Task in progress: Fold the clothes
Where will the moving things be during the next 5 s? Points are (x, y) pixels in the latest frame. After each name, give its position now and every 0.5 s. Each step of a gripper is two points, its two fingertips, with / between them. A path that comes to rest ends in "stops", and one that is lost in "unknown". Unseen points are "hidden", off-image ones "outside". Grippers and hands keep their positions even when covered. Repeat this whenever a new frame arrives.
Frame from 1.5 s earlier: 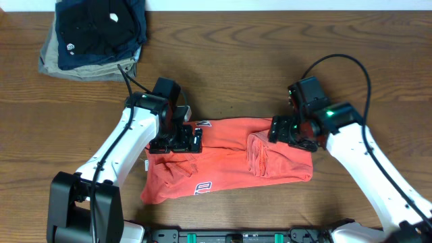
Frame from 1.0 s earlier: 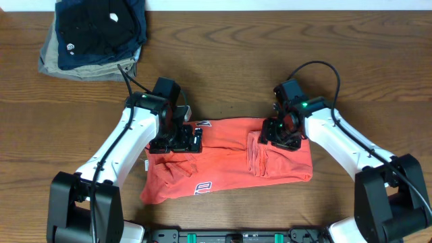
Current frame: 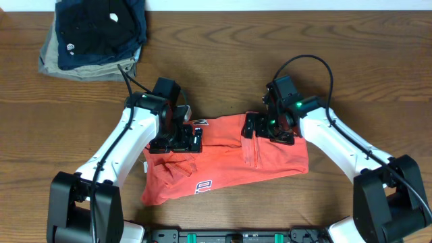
robot's right gripper: (243, 134)/(271, 139) (243, 151)/(262, 146) (253, 157)/(260, 156) (265, 165)/(265, 165) (253, 162)/(253, 162) (247, 174)/(266, 170) (287, 163)/(295, 163) (291, 176)/(291, 176) (270, 149)/(288, 152) (261, 136)/(273, 138) (271, 130)/(290, 133)

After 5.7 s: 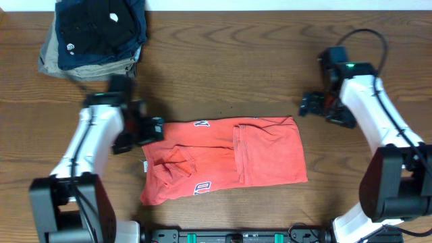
red printed T-shirt: (223, 157) (223, 157) (223, 157) (225, 157) (225, 157) (207, 155) (212, 156) (226, 158) (232, 161) (235, 163) (236, 163)
robot's left gripper: (134, 144)/(163, 137) (123, 151)/(146, 137) (137, 164)/(158, 151) (159, 164)/(176, 154) (165, 164)/(166, 164) (141, 151)/(141, 150) (166, 146)/(167, 146) (222, 151)/(223, 152) (239, 171)/(240, 172) (235, 173)/(236, 174) (228, 168)/(229, 169)
robot's right gripper: (306, 115)/(339, 124) (325, 114)/(357, 127) stops

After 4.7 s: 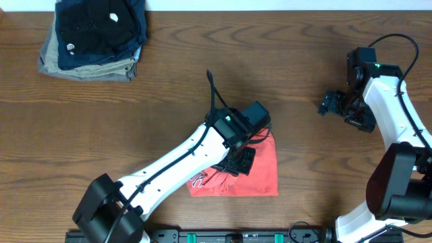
red printed T-shirt: (236, 163) (237, 163) (239, 161) (235, 161) (235, 162) (236, 162) (236, 162) (236, 162) (238, 158) (241, 155) (241, 154)
robot's left gripper: (237, 171)/(237, 171) (233, 159)/(233, 159) (253, 169)/(256, 171) (256, 178)/(263, 182) (203, 151)/(237, 161) (179, 153)/(211, 156) (193, 167)/(217, 167) (207, 164)/(211, 164) (220, 154)/(220, 154) (232, 133)/(233, 133) (234, 134)/(241, 135)

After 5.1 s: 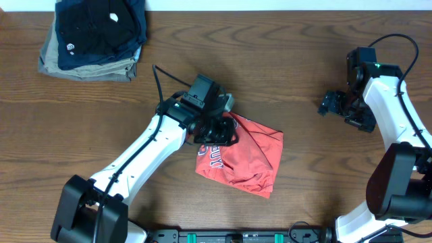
robot's left gripper: (230, 140)/(238, 141) (198, 145)/(209, 145) (217, 155)/(228, 156) (228, 159)/(236, 160) (243, 153)/(243, 153) (261, 141)/(262, 142) (261, 144)/(273, 146) (281, 157)/(294, 163) (264, 167)/(280, 174) (255, 175)/(270, 181) (273, 201)/(273, 201)

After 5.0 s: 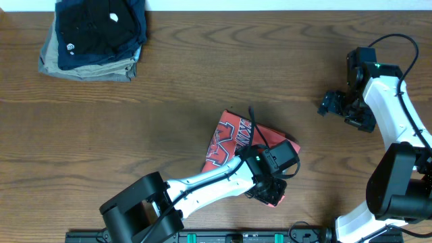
robot's left gripper: (273, 201)/(273, 201) (282, 198)/(298, 210) (276, 162)/(294, 170) (288, 152)/(306, 159) (295, 144)/(311, 153) (298, 138)/(315, 147) (265, 128)/(277, 130) (254, 132)/(257, 132) (249, 114)/(251, 114) (200, 96)/(206, 95) (241, 131)/(247, 131)

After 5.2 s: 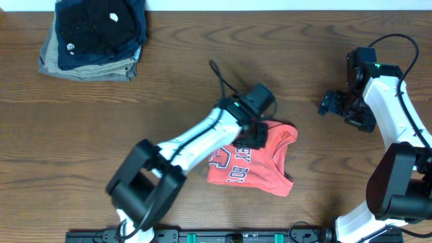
red printed T-shirt: (251, 154) (260, 149) (260, 149) (260, 149) (261, 150) (261, 150) (261, 150) (262, 153) (266, 162) stops
robot's left gripper: (256, 144)/(262, 145) (275, 148)/(280, 150) (279, 147)/(284, 149) (285, 155)/(290, 156) (300, 164)/(305, 166) (310, 166)/(316, 168) (264, 153)/(271, 155) (273, 183)/(280, 185) (276, 183)/(284, 186) (214, 146)/(243, 147) (213, 158)/(235, 159)

